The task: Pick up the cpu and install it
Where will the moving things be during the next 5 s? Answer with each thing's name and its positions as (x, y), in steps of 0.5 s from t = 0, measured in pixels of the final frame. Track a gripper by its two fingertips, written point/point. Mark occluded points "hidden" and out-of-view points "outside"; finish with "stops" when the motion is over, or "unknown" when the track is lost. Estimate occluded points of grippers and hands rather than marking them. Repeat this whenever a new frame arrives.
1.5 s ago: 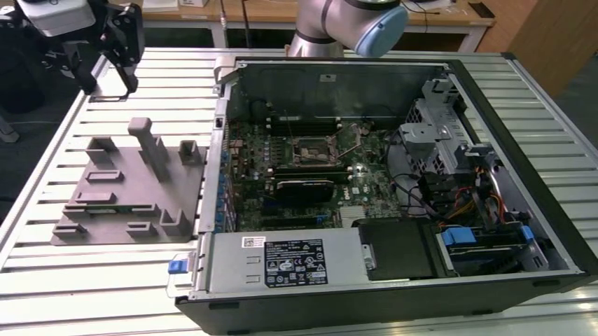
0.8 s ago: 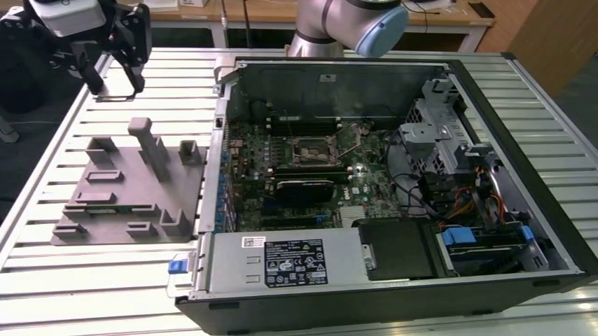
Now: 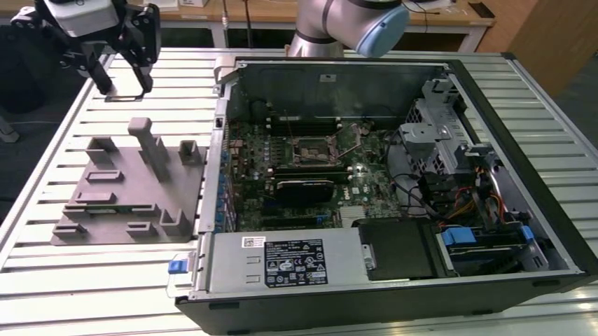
square silver CPU: (125, 89) (130, 89) (135, 89) (141, 89) (147, 89) (151, 89) (156, 89) (161, 89) (167, 89) (172, 89) (176, 89)
gripper: (151, 94)/(116, 96) (156, 94)/(121, 96) (161, 94)/(126, 96) (166, 94)/(131, 96) (170, 94)/(136, 96) (175, 94)/(141, 96) (180, 94)/(145, 96) (185, 94)/(150, 96) (189, 94)/(155, 96) (195, 94)/(160, 96) (199, 94)/(165, 96)

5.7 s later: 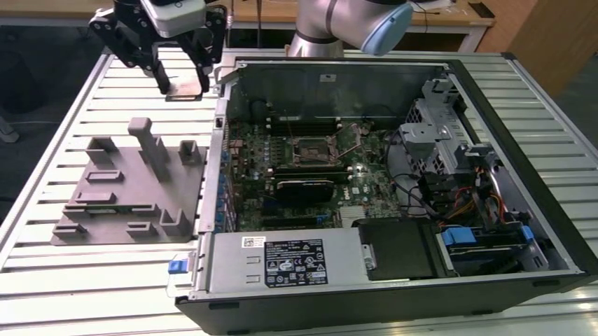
square silver CPU: (184, 89) (189, 89) (194, 89) (199, 88) (205, 88) (209, 88) (214, 88) (219, 88) (224, 88) (229, 88) (235, 88)
gripper: (206, 94)/(172, 96) (211, 94)/(177, 95) (216, 94)/(182, 95) (221, 94)/(187, 95) (225, 94)/(192, 95) (230, 94)/(196, 95) (234, 94)/(201, 95) (238, 94)/(205, 95) (243, 94)/(210, 95) (249, 94)/(216, 95) (254, 94)/(221, 95)

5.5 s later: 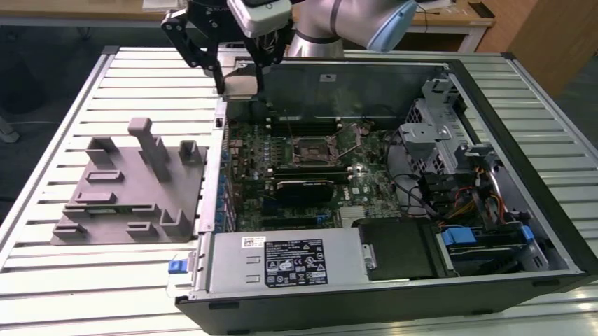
square silver CPU: (240, 88) (248, 88) (254, 88) (261, 88) (267, 88) (274, 88) (281, 88) (286, 88) (292, 88) (298, 88) (304, 89)
gripper: (259, 94)/(226, 95) (265, 94)/(232, 95) (272, 94)/(240, 95) (279, 94)/(247, 95) (285, 94)/(253, 95) (291, 94)/(259, 95) (297, 94)/(264, 95) (303, 94)/(270, 95) (308, 93)/(276, 95) (314, 94)/(282, 95) (320, 95)/(289, 97)

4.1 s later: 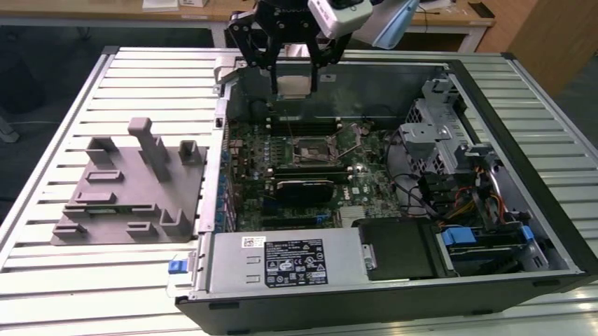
square silver CPU: (293, 88) (299, 88) (305, 90) (310, 93) (311, 97) (312, 100) (313, 102) (314, 105) (315, 107) (317, 109) (318, 111)
gripper: (309, 93)/(277, 95) (316, 94)/(284, 95) (321, 96)/(290, 97) (325, 98)/(293, 100) (326, 102)/(295, 103) (327, 105)/(296, 107) (327, 108)/(297, 109) (328, 110)/(298, 112) (329, 113)/(300, 114) stops

